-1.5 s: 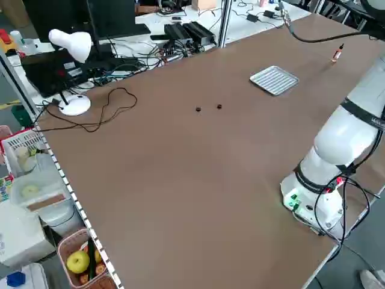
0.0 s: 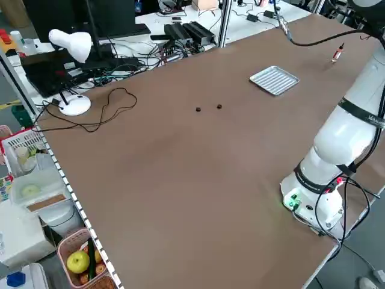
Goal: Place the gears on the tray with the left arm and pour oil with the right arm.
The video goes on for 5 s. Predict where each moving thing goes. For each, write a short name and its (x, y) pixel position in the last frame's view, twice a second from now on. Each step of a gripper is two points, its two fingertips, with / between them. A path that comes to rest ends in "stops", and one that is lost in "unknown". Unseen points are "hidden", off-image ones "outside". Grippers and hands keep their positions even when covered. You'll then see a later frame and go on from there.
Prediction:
left gripper: outside outside (215, 72)/(232, 66) (214, 83)/(230, 78) (214, 96)/(229, 91) (217, 104)/(230, 99) (215, 107)/(227, 102) (213, 108)/(224, 104) (214, 109)/(224, 105) stops

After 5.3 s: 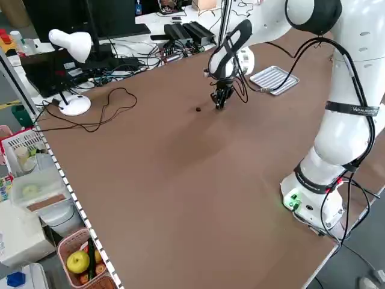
small dark gear: (220, 107) (224, 96) (235, 85) (256, 75) (263, 76) (271, 77) (275, 78) stops
small oil bottle with red label: (337, 54) (337, 52) (335, 49) (332, 43) hidden hidden hidden hidden (321, 38) (319, 39) hidden
left gripper: (218, 108)/(222, 106) (222, 98)/(226, 95) (233, 87)/(237, 85) (254, 76)/(258, 74) (262, 77)/(265, 75) (269, 78)/(272, 76) (270, 77)/(274, 74) (260, 72)/(267, 67) (251, 66)/(260, 60) (227, 67)/(239, 61) (210, 76)/(224, 70)
right gripper: (335, 52)/(341, 54) (334, 51)/(340, 53) (333, 48)/(339, 50) (330, 43)/(336, 44) (327, 40)/(333, 41) (325, 38)/(331, 38) (322, 37)/(328, 37) (321, 38)/(326, 37) (319, 39)/(324, 37) (316, 39)/(322, 38) (314, 41)/(320, 39)

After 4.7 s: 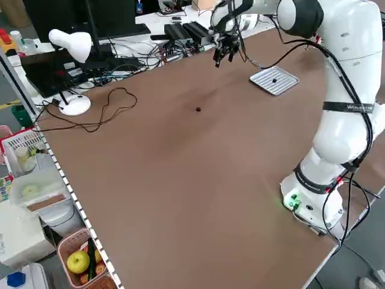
small dark gear: (198, 110) (198, 110) (198, 110) (198, 110) (198, 110) (198, 110) (198, 110) (198, 110) (205, 96) (230, 91) (254, 85)
small oil bottle with red label: (318, 39) hidden hidden hidden (312, 48) (311, 49) (312, 49) (315, 49) stops
left gripper: (217, 67)/(230, 61) (205, 81)/(220, 76) (193, 96)/(209, 91) (190, 106)/(206, 101) (192, 113)/(208, 108) (192, 113)/(205, 109) (193, 113)/(202, 110) (196, 112)/(200, 110) (203, 99)/(208, 96) (228, 93)/(232, 90) (253, 87)/(257, 84)
right gripper: (315, 40)/(321, 38) (313, 41)/(319, 39) (312, 43)/(317, 41) (310, 46)/(316, 43) (309, 49)/(315, 46) (309, 49)/(314, 47) (309, 49)/(315, 47) (312, 50)/(318, 48) stops

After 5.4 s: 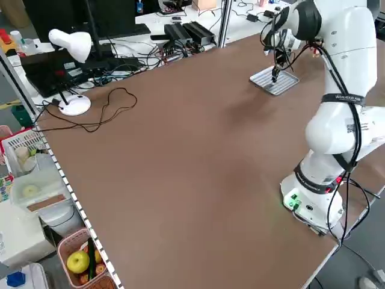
small oil bottle with red label: (315, 50) (313, 50) (312, 50) (310, 51) (306, 51) (304, 51) (302, 52) (302, 52) (301, 53) (299, 54) (298, 55)
left gripper: (273, 82)/(276, 79) (270, 80)/(275, 76) (267, 77)/(273, 72) (256, 70)/(264, 64) (233, 54)/(244, 48) (211, 38)/(226, 33) (197, 25)/(214, 21) (192, 22)/(210, 17) (191, 18)/(211, 13) (195, 13)/(214, 8) (200, 8)/(219, 4)
right gripper: (312, 51)/(318, 48) (311, 51)/(316, 48) (309, 51)/(315, 49) (307, 51)/(313, 49) (304, 52)/(309, 49) (301, 52)/(306, 49) (300, 53)/(304, 49) (300, 54)/(303, 50) (299, 55)/(302, 50) (298, 57)/(299, 51) (297, 58)/(298, 52)

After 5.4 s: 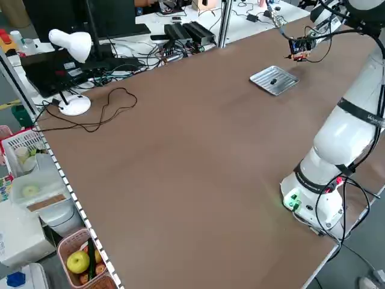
small oil bottle with red label: (297, 57) (297, 59) (297, 62) (300, 54) (304, 44) (308, 33) (315, 33) (322, 35) (328, 38) (331, 40) (335, 43)
right gripper: (297, 60)/(297, 54) (297, 62)/(296, 56) (298, 65)/(295, 59) (300, 57)/(299, 51) (304, 47)/(303, 41) (307, 36)/(308, 30) (313, 35)/(315, 31) (320, 37)/(324, 34) (326, 38)/(331, 37) (329, 40)/(334, 40) (332, 42)/(338, 43)

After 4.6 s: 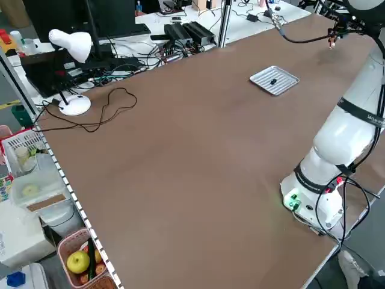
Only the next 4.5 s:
small oil bottle with red label: (332, 40) (336, 43) (338, 47) (339, 51) (339, 53) stops
right gripper: (329, 40)/(335, 40) (333, 42)/(339, 43) (335, 45)/(342, 47) (336, 49)/(343, 51) (336, 51)/(342, 53) (335, 51)/(343, 53) (334, 51)/(343, 54) (332, 48)/(348, 52) outside outside

